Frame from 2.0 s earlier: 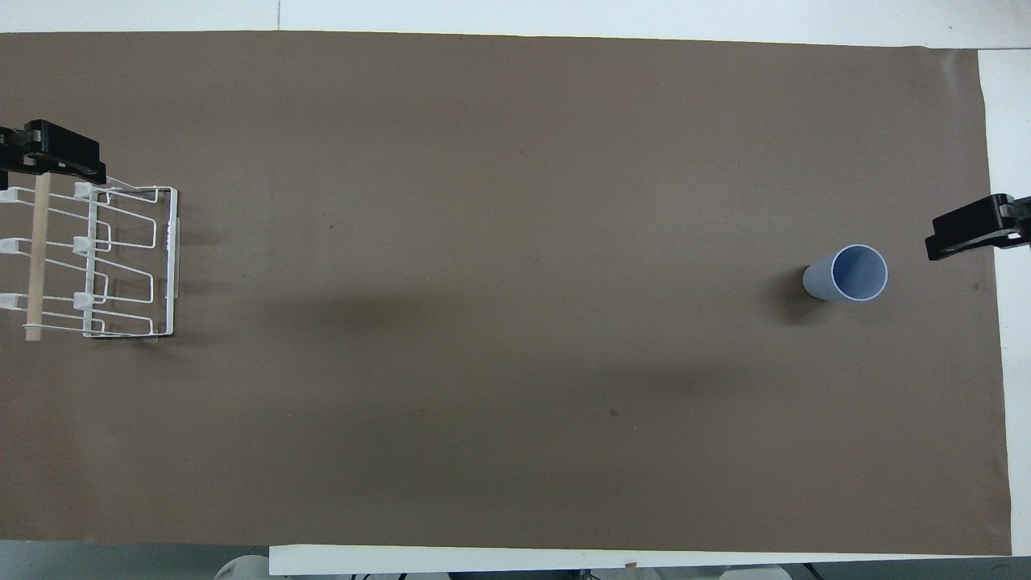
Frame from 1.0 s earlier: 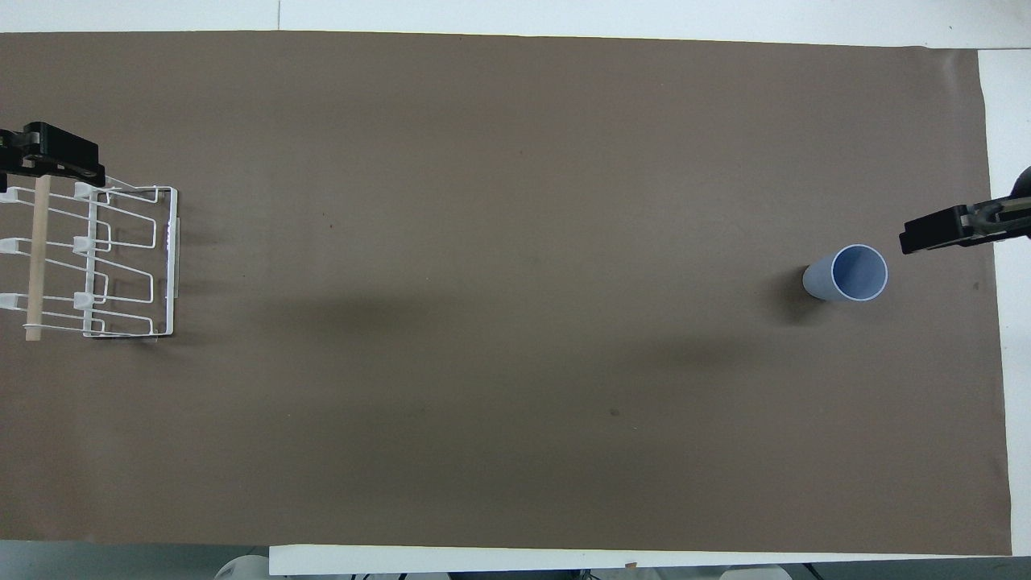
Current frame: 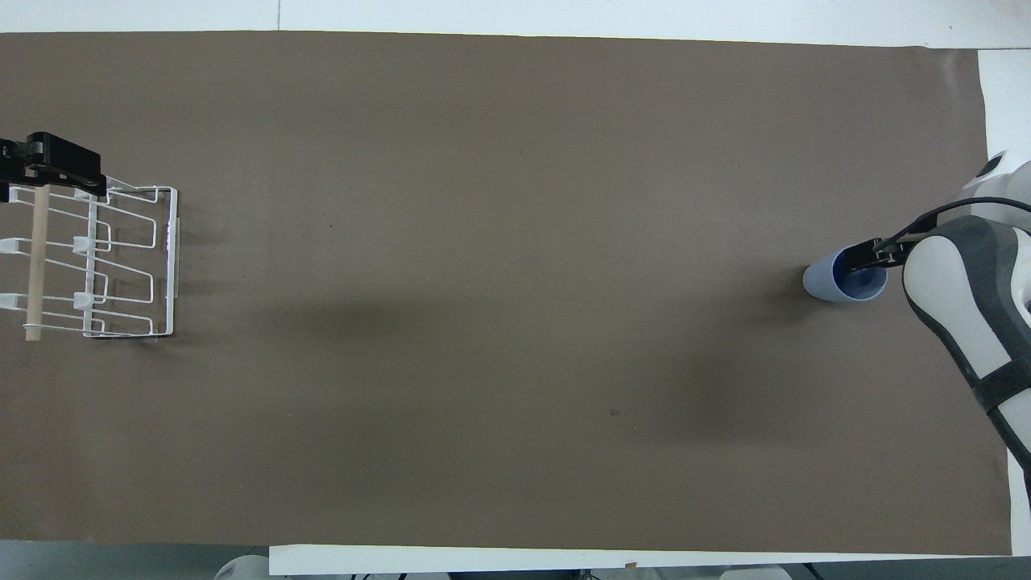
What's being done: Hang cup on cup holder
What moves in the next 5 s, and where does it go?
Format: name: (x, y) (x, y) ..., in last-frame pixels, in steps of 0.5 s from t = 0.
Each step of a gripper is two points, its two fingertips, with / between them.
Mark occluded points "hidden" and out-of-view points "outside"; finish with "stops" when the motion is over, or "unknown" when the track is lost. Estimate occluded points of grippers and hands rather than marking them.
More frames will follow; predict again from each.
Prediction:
blue plastic cup: (846, 274) (845, 274) (844, 277) (829, 265) (690, 234) (501, 215) (437, 241) (423, 254) (425, 257) (425, 258) (410, 248)
robot's left gripper: (95, 185)/(4, 191) (96, 187)/(5, 194) (96, 188)/(5, 195) (110, 216)/(24, 246) (133, 213)/(74, 276) (254, 184)/(228, 267) (348, 190)/(340, 281) (392, 191)/(387, 277) (434, 223)/(426, 298) (436, 227)/(429, 290) (407, 219)/(403, 282)
robot's right gripper: (905, 261)/(846, 266) (892, 271)/(844, 277) (866, 276)/(864, 277) (851, 265)/(849, 266) (700, 237)/(698, 237) (523, 224)/(521, 223) (457, 262)/(455, 261) (448, 273)/(446, 271) (448, 276)/(446, 274) (450, 277)/(447, 274) (526, 255)/(495, 229)

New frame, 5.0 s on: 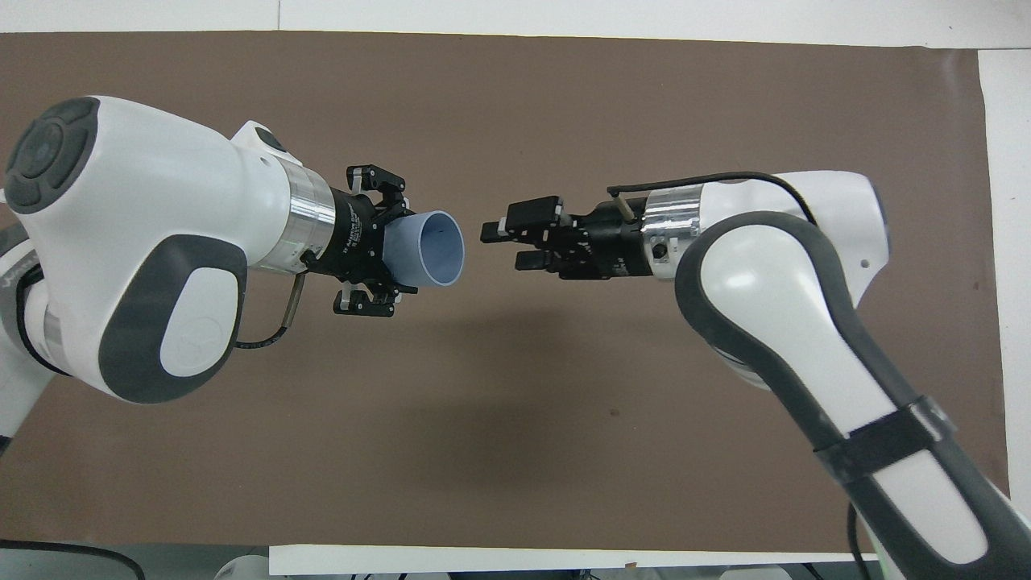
blue plastic cup: (416, 248) (287, 238) (133, 184) (39, 130) (32, 146) (50, 167) (75, 186) (109, 205) stops
robot's left gripper: (411, 220)/(406, 283) (272, 202)/(239, 254) (138, 162)/(86, 199) (49, 108)/(8, 157) (31, 128)/outside (53, 147)/(21, 197) (53, 148)/(22, 198) (43, 126)/(8, 188) (19, 93)/outside outside (109, 220)/(18, 240)
robot's right gripper: (518, 259)/(488, 233) (723, 224)/(677, 201) (900, 220)/(823, 219) (996, 229)/(900, 234) (993, 247)/(900, 251) stops

